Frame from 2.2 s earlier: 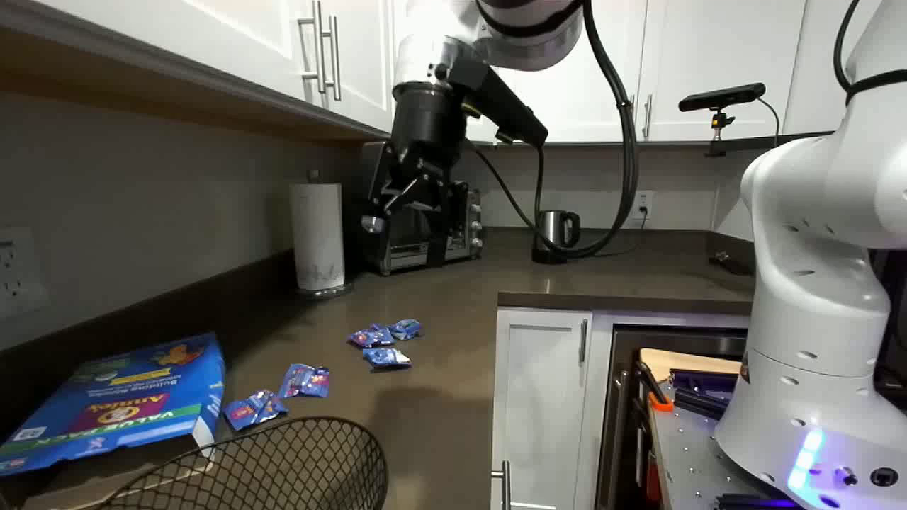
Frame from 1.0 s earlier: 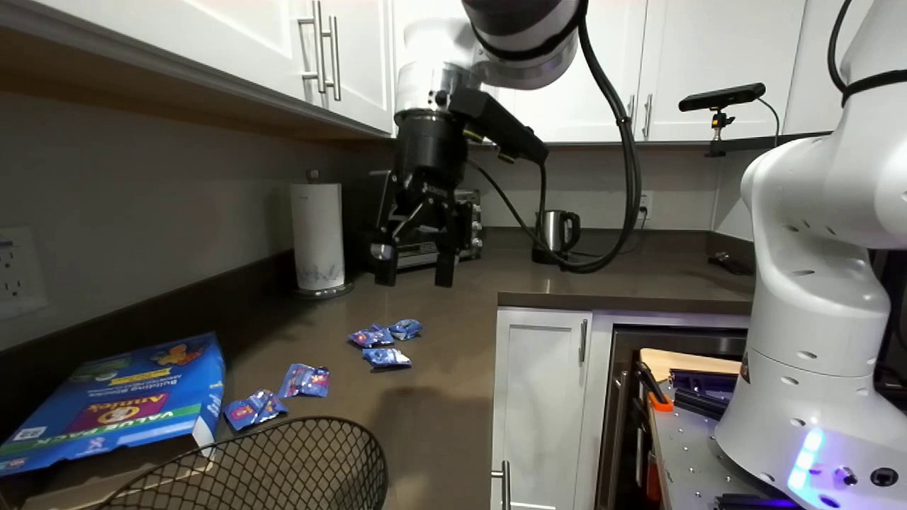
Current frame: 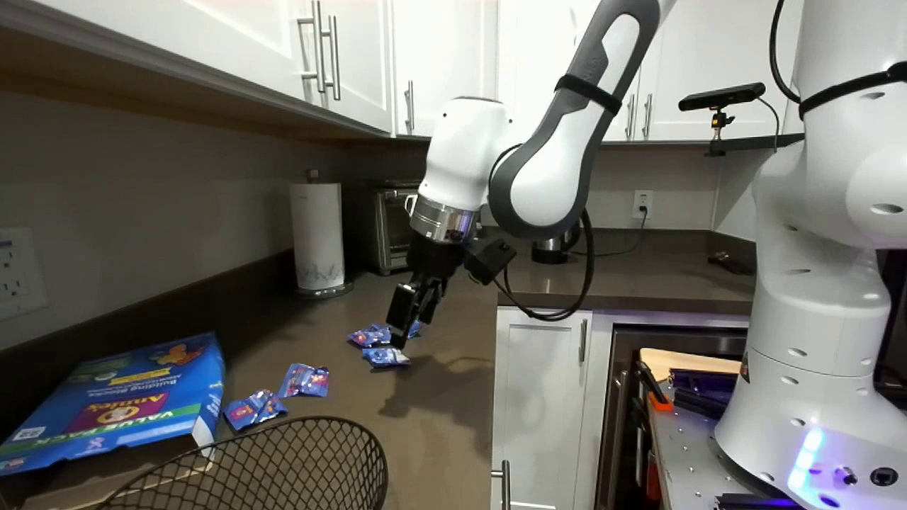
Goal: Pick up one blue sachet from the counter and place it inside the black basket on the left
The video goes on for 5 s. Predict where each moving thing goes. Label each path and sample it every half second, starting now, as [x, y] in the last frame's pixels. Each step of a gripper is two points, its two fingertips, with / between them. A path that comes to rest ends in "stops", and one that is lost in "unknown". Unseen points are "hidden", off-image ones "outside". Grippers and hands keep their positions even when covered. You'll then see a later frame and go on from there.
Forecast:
gripper: [423, 325]/[397, 347] [406, 293]/[385, 318] [401, 318]/[381, 350] [392, 324]/[379, 341] [382, 319]/[381, 321] [381, 294]/[378, 298] [388, 288]/[374, 305] [387, 293]/[366, 322] [379, 309]/[365, 328] [379, 316]/[367, 333] [376, 324]/[374, 327]

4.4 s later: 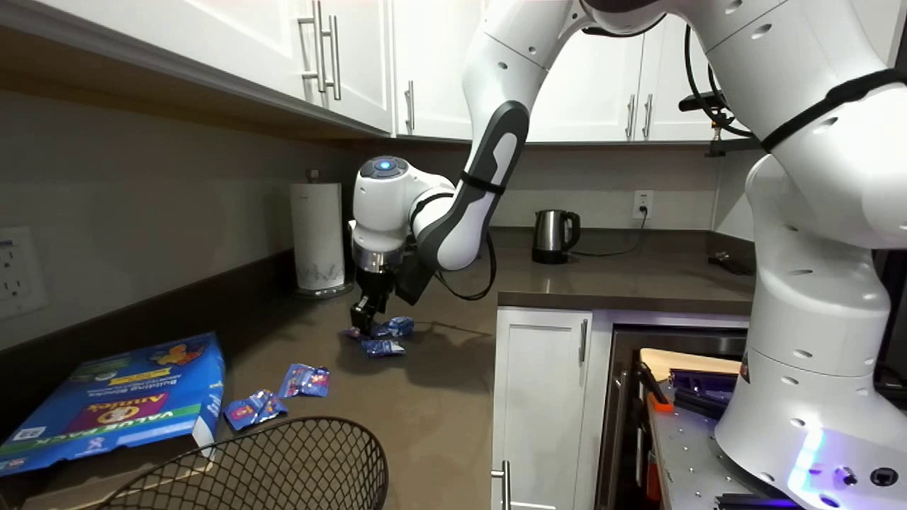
blue snack sachet: [367, 331] [366, 329] [366, 327] [367, 326] [365, 326] [365, 326] [366, 327] [367, 327] [384, 322] [402, 317] [409, 330]
gripper: [380, 312]/[366, 333] [377, 322]/[373, 328] [374, 319]/[374, 320] [380, 299]/[376, 305] [377, 286]/[364, 306] [379, 303]/[360, 329] [375, 316]/[362, 334] [372, 322]/[367, 329] [382, 315]/[378, 321] [404, 308]/[401, 314] [413, 333]/[411, 340]

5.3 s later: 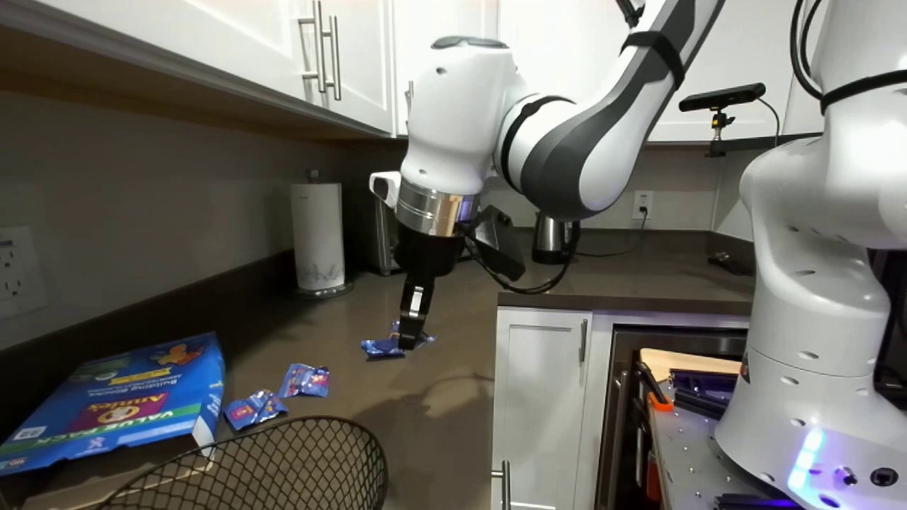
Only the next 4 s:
blue snack sachet: [411, 340] [398, 329] [386, 317] [371, 299] [381, 321] [379, 367] [361, 411] hidden [380, 509]
gripper: [407, 338]/[406, 346] [412, 334]/[411, 343] [395, 316]/[396, 324] [376, 298]/[377, 302] [387, 319]/[388, 324] [385, 362]/[387, 369] [367, 403]/[369, 414] [357, 441]/[367, 498] [350, 430]/outside

